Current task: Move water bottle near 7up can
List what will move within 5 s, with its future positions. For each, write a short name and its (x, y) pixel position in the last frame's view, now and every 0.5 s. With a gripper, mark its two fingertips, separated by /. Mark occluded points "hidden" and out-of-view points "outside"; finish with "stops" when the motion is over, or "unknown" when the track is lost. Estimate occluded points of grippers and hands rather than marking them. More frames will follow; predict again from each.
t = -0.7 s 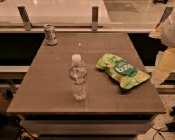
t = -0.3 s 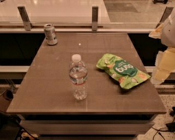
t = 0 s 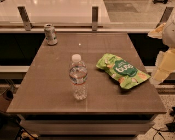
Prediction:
robot gripper: (148, 35)/(152, 82) (143, 35)/(146, 84) (132, 32)/(136, 84) (117, 29)/(123, 84) (100, 28)/(110, 86) (102, 35)/(110, 88) (101, 43)/(107, 89) (100, 49)/(104, 90) (96, 51)/(100, 91) (92, 53)/(95, 93) (87, 58)/(88, 88)

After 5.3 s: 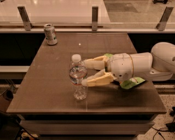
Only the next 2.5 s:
clear plastic water bottle: (78, 78) (75, 75) (68, 72) (69, 68) (71, 60) (62, 70)
robot gripper: (84, 63)/(83, 83) (83, 66)/(81, 78) (83, 67)/(80, 77) (84, 66)/(82, 73) (86, 59)/(86, 61) (88, 53)/(88, 56)

